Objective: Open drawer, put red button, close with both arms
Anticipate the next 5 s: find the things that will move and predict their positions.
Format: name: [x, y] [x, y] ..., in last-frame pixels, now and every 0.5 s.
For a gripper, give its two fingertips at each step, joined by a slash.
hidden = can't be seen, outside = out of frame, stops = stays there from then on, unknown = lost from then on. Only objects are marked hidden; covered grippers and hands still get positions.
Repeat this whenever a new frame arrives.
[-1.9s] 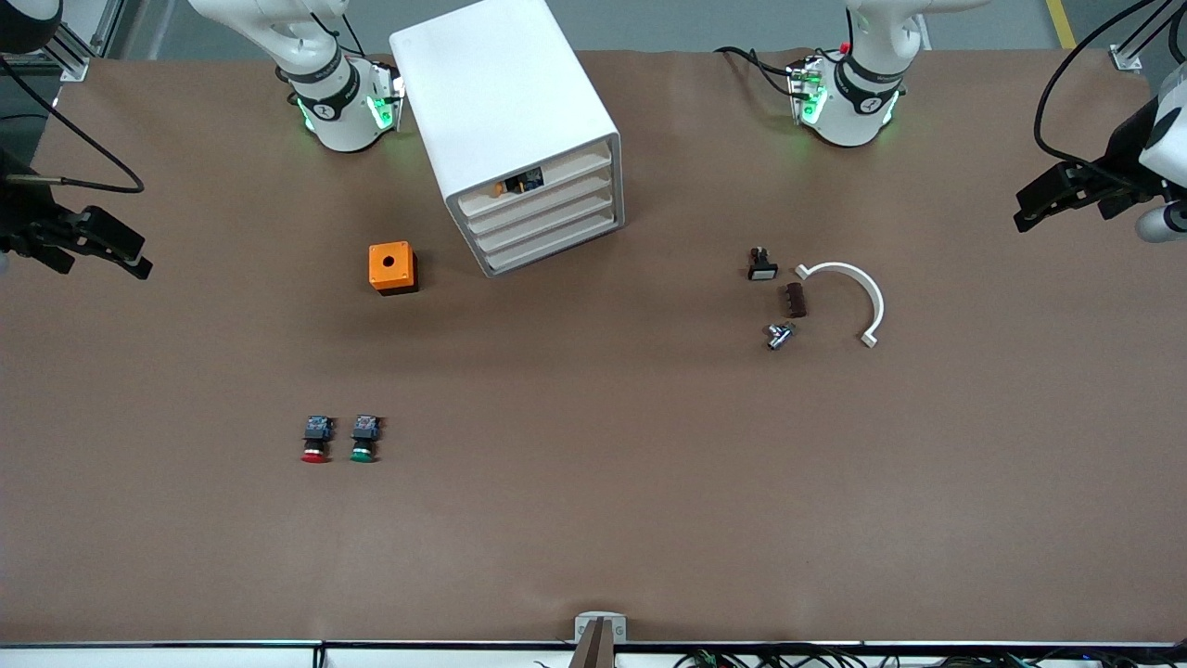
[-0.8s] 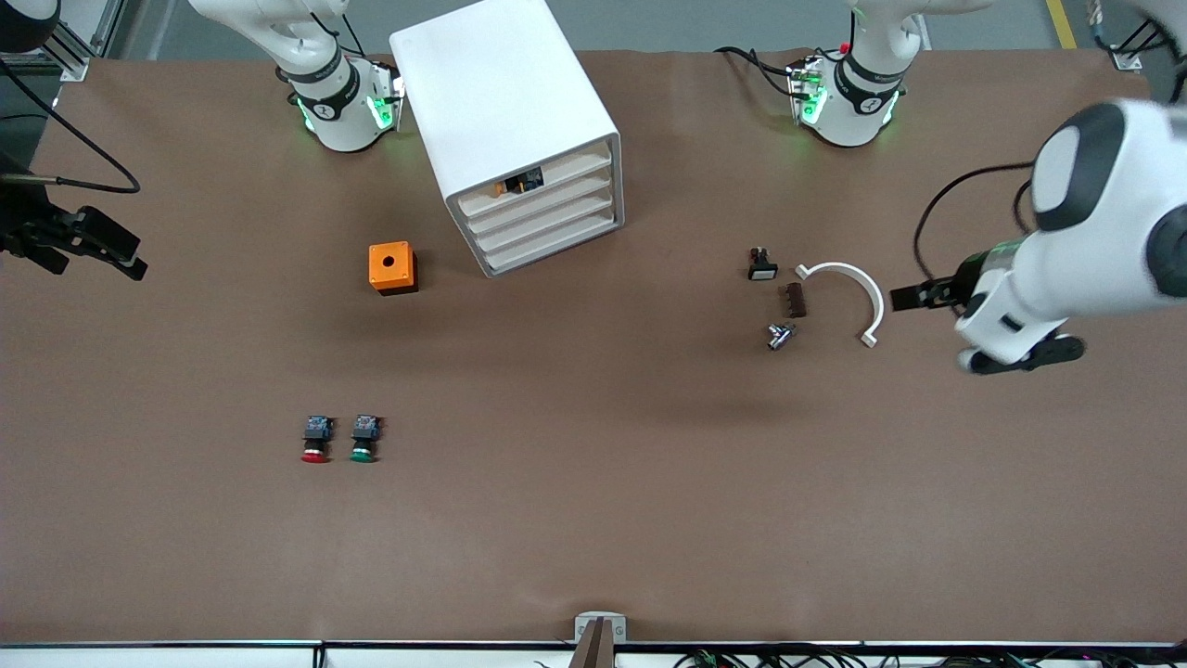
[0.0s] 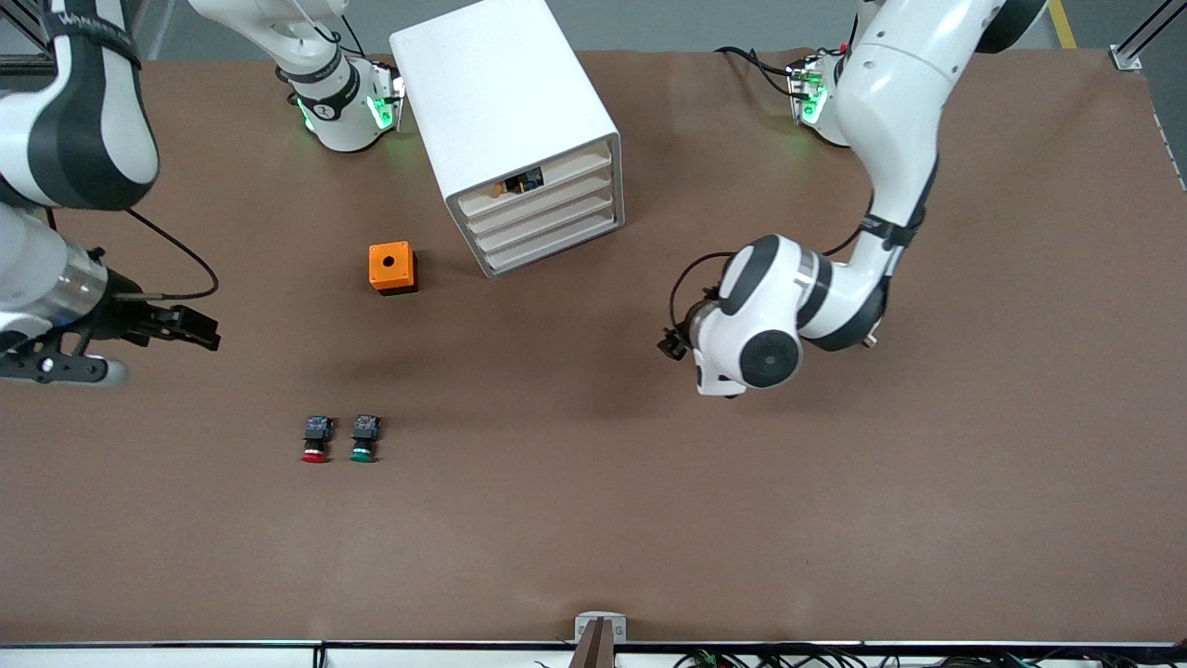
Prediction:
white cabinet drawer: [517, 160] [517, 160] [517, 160] [517, 160] [517, 160] [526, 176] [540, 202] [545, 212] stops
robot's left gripper: [669, 330]/[705, 294] [617, 299]/[626, 251] [589, 272]/[579, 233] [573, 232]/[564, 205] [556, 206]/[550, 190] [557, 210]/[555, 205] [583, 258]/[582, 250] [620, 318]/[616, 280] [715, 363]/[713, 308] [816, 361]/[832, 299] [922, 355]/[960, 298]
robot's right gripper: [150, 340]/[214, 344] [204, 373]/[260, 376] [226, 384]/[280, 387] [246, 400]/[297, 404] [262, 407]/[310, 411] [274, 421]/[320, 426] [283, 425]/[329, 429] [284, 426]/[330, 430] [298, 425]/[333, 429] [306, 426]/[326, 428] [294, 438]/[315, 440]

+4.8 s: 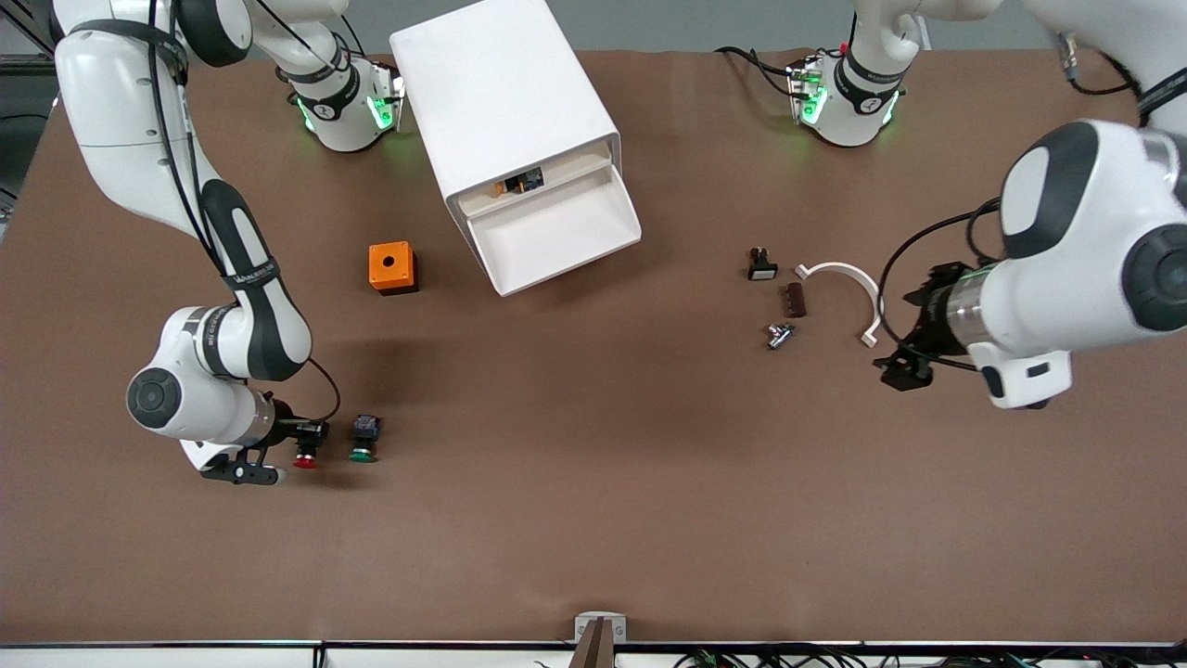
red push button: [308, 443] [313, 408] [318, 372] [373, 321] [449, 285] [519, 262] [546, 257] [557, 254] stops
robot's left gripper: [879, 364]/[906, 303] [989, 329]/[1041, 282] [1074, 270]/[1146, 243] [1031, 228]/[1103, 211] [990, 220]/[1064, 206] [984, 225]/[1057, 212] [956, 260]/[1026, 249] [852, 303]/[914, 295] [771, 332]/[829, 320] [699, 349]/[753, 336] [613, 339]/[663, 326]
robot's right gripper: [302, 431]/[322, 433] [279, 421]/[301, 423] [314, 346]/[337, 355] [380, 292]/[400, 308] [463, 260]/[477, 281] [531, 244]/[542, 264] [568, 236]/[577, 256] [561, 233]/[576, 272] [477, 278]/[503, 326] [338, 315]/[377, 357] [146, 321]/[207, 335]

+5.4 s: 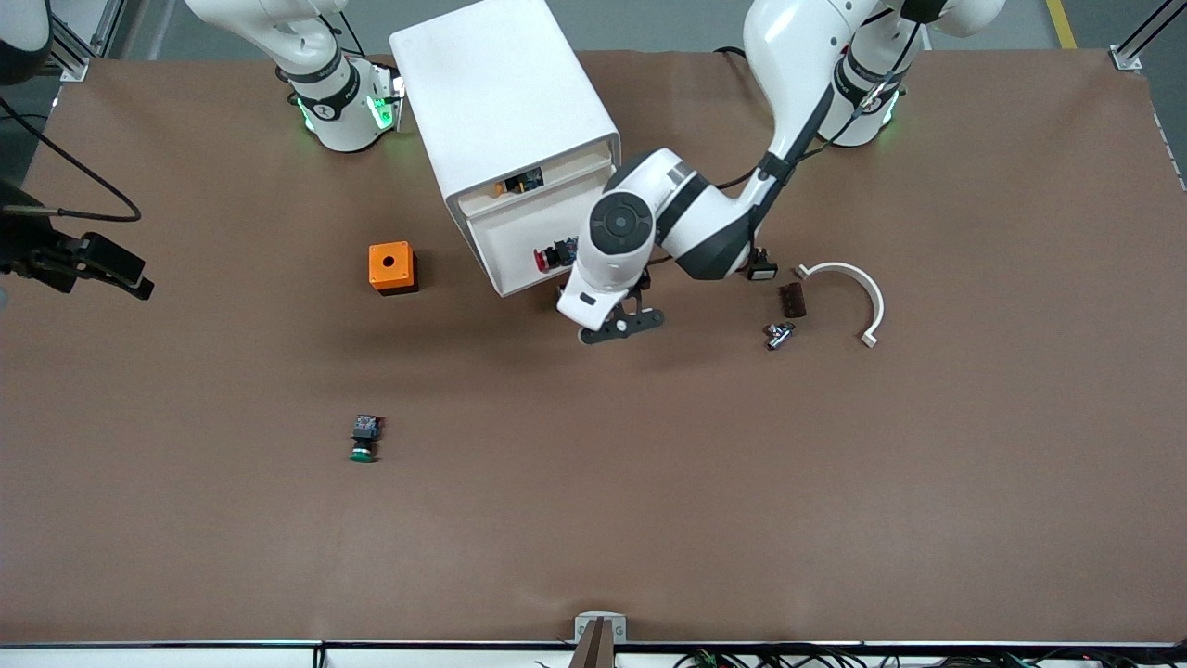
red push button: [558, 252] [542, 221] hidden hidden [530, 200] stops
white cabinet drawer: [545, 212] [529, 180] [523, 170] [518, 160] stops
robot's left gripper: [573, 306]/[623, 294] [541, 252]/[589, 240] [524, 222]/[572, 208] [525, 223]/[572, 208] [571, 279]/[618, 256] [699, 340]/[746, 304] [808, 357]/[856, 315] [890, 363]/[943, 324] [988, 319]/[1057, 291] [1035, 269]/[1111, 251] [1015, 231]/[1091, 214]
robot's right gripper: [76, 287]/[147, 293] [73, 276]/[146, 282] [66, 277]/[141, 283] [64, 277]/[139, 283] [60, 277]/[135, 283] [58, 277]/[134, 283] [50, 276]/[126, 283] [58, 277]/[134, 283] stops

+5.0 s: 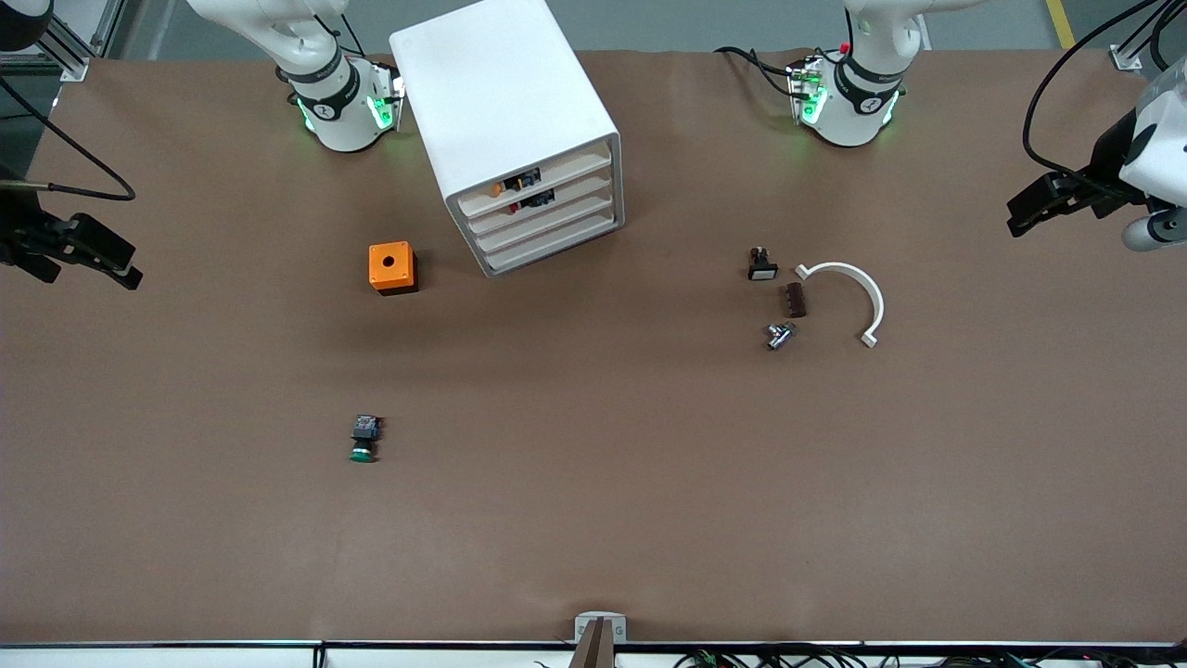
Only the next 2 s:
robot's left gripper: [1014, 231]/[1091, 214] [1033, 228]/[1111, 211] [1050, 222]/[1131, 206] [1031, 219]/[1110, 205] [1001, 218]/[1080, 207]

